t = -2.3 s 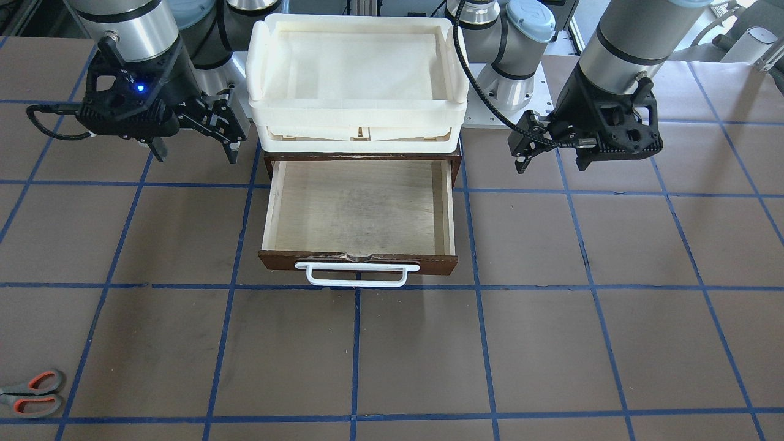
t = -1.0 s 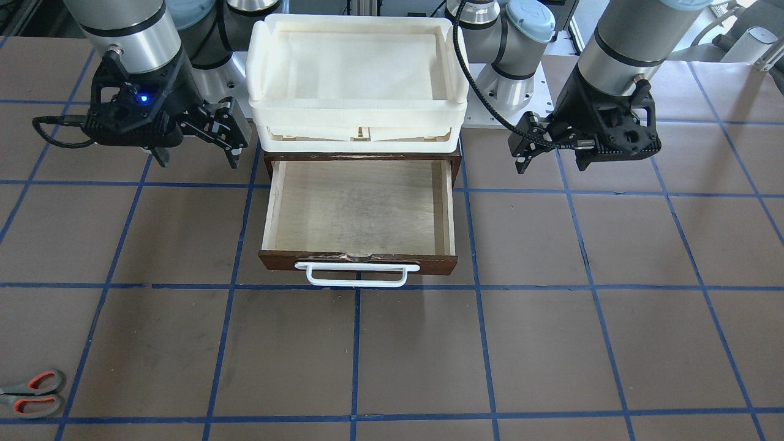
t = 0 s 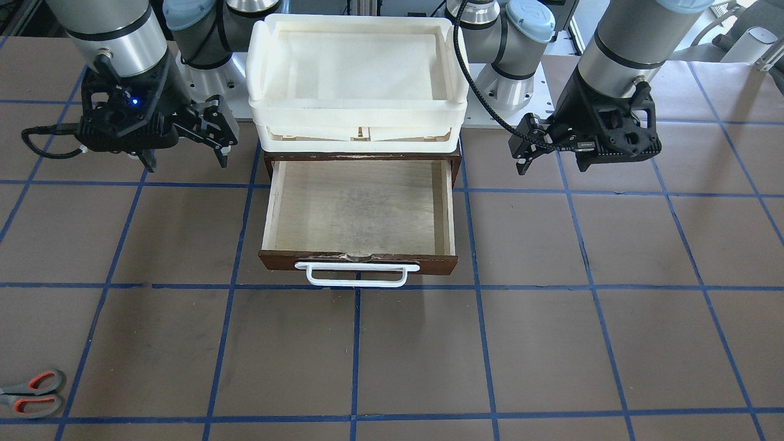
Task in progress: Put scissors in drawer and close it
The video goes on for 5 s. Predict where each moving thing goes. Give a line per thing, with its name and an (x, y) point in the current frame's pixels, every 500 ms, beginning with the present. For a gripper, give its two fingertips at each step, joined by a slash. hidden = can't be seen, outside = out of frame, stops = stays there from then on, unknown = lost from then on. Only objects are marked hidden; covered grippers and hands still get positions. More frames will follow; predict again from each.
scissors with orange-grey handles: (12, 394) (12, 394) (12, 394) (12, 394) (12, 394) (12, 394) (12, 394) (12, 393) (8, 383) (4, 374) (78, 330)
robot's right gripper: (234, 167)/(173, 171) (168, 197)/(108, 216) (106, 269)/(54, 301) (60, 333)/(20, 378) (54, 357)/(23, 403) (62, 347)/(40, 388) (61, 346)/(44, 383) (62, 348)/(47, 380) (56, 354)/(48, 371) (44, 351)/(36, 368) (74, 324)/(67, 342)

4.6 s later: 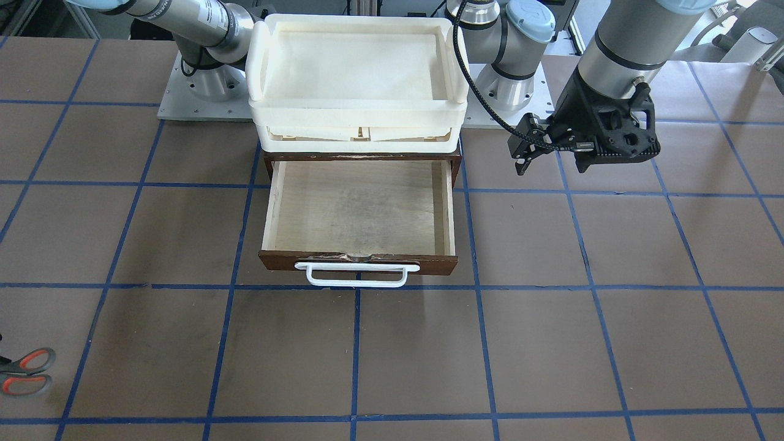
scissors with orange-grey handles: (2, 371) (107, 315) (211, 258) (315, 202) (354, 195) (372, 205) (375, 219) (375, 228) stops
robot's left gripper: (581, 161)/(524, 165) (583, 160)/(526, 165) (582, 162)/(525, 166) (581, 162)/(525, 166) (583, 161)/(526, 165) (583, 161)/(526, 165) (584, 161)/(527, 165) (583, 162)/(527, 166) (588, 166)/(532, 171) (598, 181)/(541, 188) (565, 228)/(507, 233)
robot's right gripper: (45, 346)/(37, 363) (91, 309)/(85, 328) (194, 239)/(190, 259) (317, 192)/(315, 210) (361, 183)/(360, 199) (379, 194)/(378, 210) (381, 196)/(380, 212) (378, 183)/(375, 227) (333, 190)/(310, 236) (236, 200)/(178, 233) (225, 183)/(158, 193)

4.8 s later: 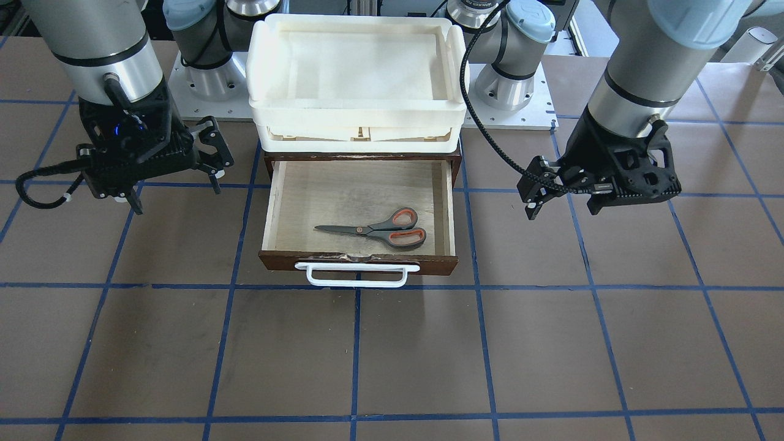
scissors with orange-grey handles: (375, 229) (375, 229) (375, 229) (375, 229) (375, 229) (375, 229) (376, 228) (377, 225) (378, 217) (378, 208) (377, 199)
wooden drawer with white handle: (359, 217) (359, 217) (359, 217) (359, 217) (359, 217) (359, 217) (361, 215) (363, 213) (364, 206) (363, 197) (362, 188)
robot's left gripper: (589, 205)/(531, 211) (531, 255)/(475, 260) (476, 286)/(424, 290) (447, 300)/(399, 305) (440, 297)/(393, 302) (442, 283)/(397, 291) (443, 272)/(398, 281) (443, 265)/(397, 275) (443, 254)/(397, 264) (444, 242)/(398, 252) (443, 231)/(397, 241)
robot's right gripper: (227, 194)/(163, 213) (225, 171)/(158, 176) (230, 157)/(167, 157) (228, 166)/(164, 166) stops

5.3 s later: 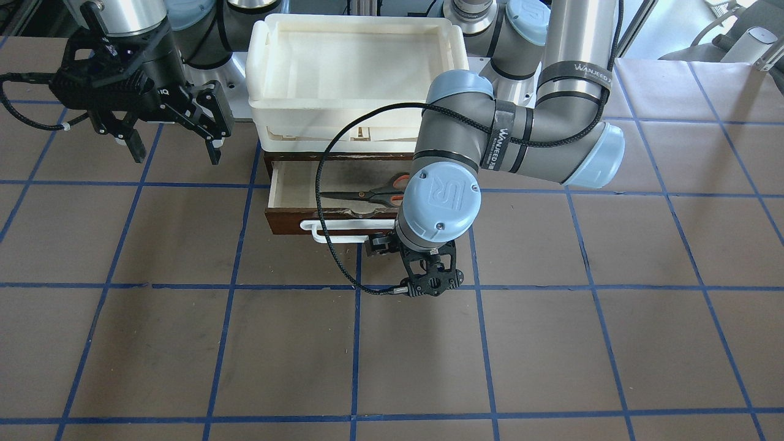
wooden drawer with white handle: (361, 183) (364, 175) (365, 170) (364, 165) (363, 161) (363, 157) (363, 155) stops
robot's left gripper: (440, 225)/(394, 235) (441, 214)/(396, 225) (444, 200)/(399, 211) (445, 191)/(401, 204) (442, 184)/(399, 197) (435, 175)/(393, 189) (434, 168)/(393, 183) (434, 164)/(393, 180) (433, 163)/(391, 178) (436, 176)/(394, 191) (431, 210)/(386, 225)

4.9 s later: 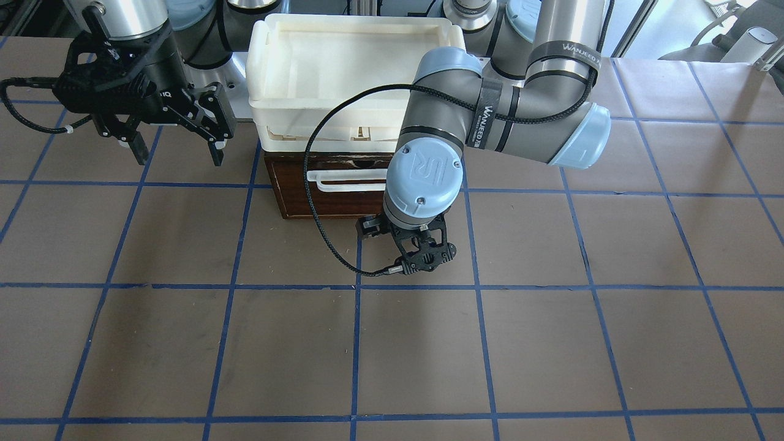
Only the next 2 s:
robot's left gripper: (431, 204)/(387, 219) (463, 240)/(411, 245) (540, 254)/(479, 249) (589, 227)/(525, 225) (584, 189)/(523, 190)

